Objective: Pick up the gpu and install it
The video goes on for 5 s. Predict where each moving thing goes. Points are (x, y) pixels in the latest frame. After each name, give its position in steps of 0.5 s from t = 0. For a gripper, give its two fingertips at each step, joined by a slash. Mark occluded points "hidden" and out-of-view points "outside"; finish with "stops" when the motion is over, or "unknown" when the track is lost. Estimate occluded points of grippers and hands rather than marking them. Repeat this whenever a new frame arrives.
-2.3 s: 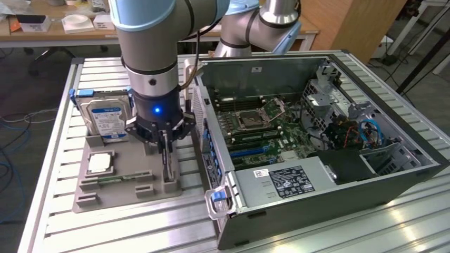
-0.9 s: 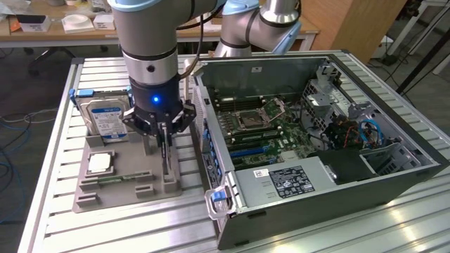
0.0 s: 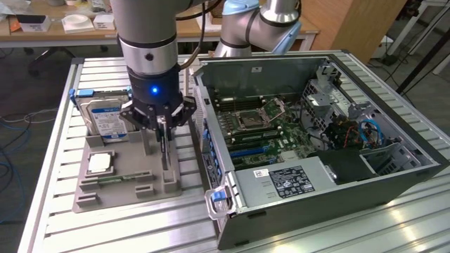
graphics card: (164, 139) (163, 137) (163, 136) (163, 136) (163, 136) (163, 134) (163, 128) (162, 125) (162, 123) (162, 122) (161, 117)
gripper: (169, 139)/(161, 140) (168, 137)/(160, 138) (168, 136)/(160, 137) (168, 136)/(160, 137) (168, 136)/(160, 137) (168, 134)/(160, 135) (168, 129)/(159, 130) (167, 125)/(159, 125) (167, 125)/(159, 125) (167, 123)/(159, 124) (167, 119)/(158, 120)

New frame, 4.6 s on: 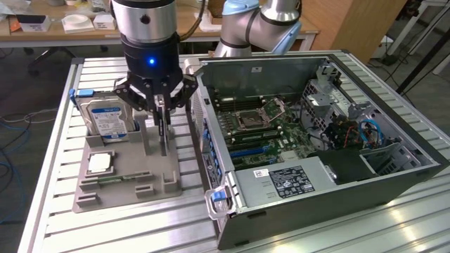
graphics card: (162, 122) (161, 116) (161, 110) (160, 103) (159, 96) (159, 91) (159, 87) (162, 87) (165, 86) (170, 86) (174, 85)
gripper: (167, 123)/(158, 124) (167, 118)/(158, 119) (166, 113)/(157, 113) (166, 106)/(156, 107) (165, 99)/(155, 100) (164, 92)/(154, 93) (164, 91)/(154, 91) (165, 91)/(155, 91) (170, 90)/(160, 91) (174, 90)/(165, 91) (179, 90)/(169, 90)

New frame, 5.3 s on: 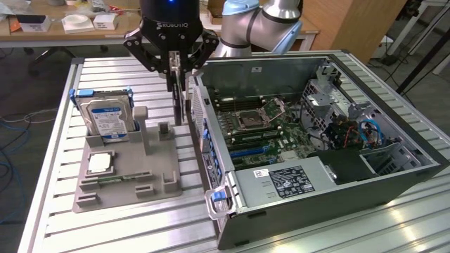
graphics card: (176, 85) (181, 85) (186, 84) (191, 84) (194, 84) (197, 84) (200, 83) (203, 83) (206, 83) (210, 82) (213, 82)
gripper: (181, 89)/(171, 90) (184, 89)/(175, 90) (188, 89)/(179, 89) (192, 88)/(183, 89) (197, 88)/(187, 88) (200, 88)/(191, 88) (203, 87)/(193, 88) (205, 87)/(196, 88) (207, 87)/(198, 88) (211, 87)/(202, 87) (215, 86)/(206, 87)

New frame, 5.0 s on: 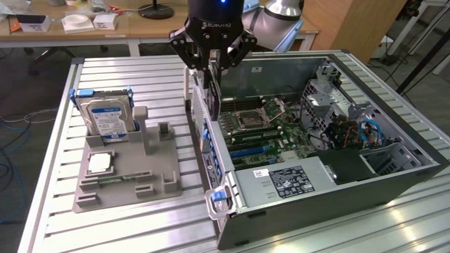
graphics card: (213, 82) (218, 82) (223, 82) (228, 81) (233, 81) (239, 81) (245, 80) (249, 80) (253, 79) (257, 79) (259, 78)
gripper: (215, 86)/(206, 87) (218, 86)/(209, 87) (224, 86)/(215, 86) (228, 85)/(220, 86) (234, 84)/(226, 85) (241, 84)/(233, 85) (245, 83)/(237, 84) (249, 83)/(241, 84) (253, 83)/(245, 83) (257, 82)/(249, 83) (259, 82)/(251, 83)

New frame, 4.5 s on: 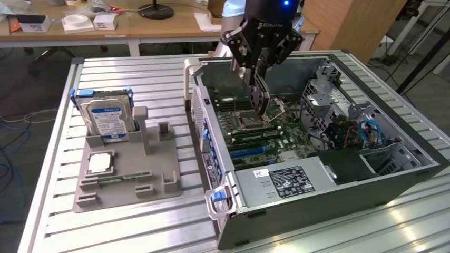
graphics card: (257, 79) (259, 78) (261, 78) (263, 78) (265, 78) (268, 78) (271, 77) (277, 77) (282, 76) (285, 76) (287, 76)
gripper: (257, 82)/(249, 83) (259, 82)/(251, 83) (261, 82)/(254, 83) (263, 82)/(256, 83) (265, 82)/(258, 82) (267, 81)/(259, 82) (272, 81)/(264, 82) (278, 80)/(270, 81) (283, 80)/(276, 81) (287, 79)/(280, 80) (290, 79)/(283, 80)

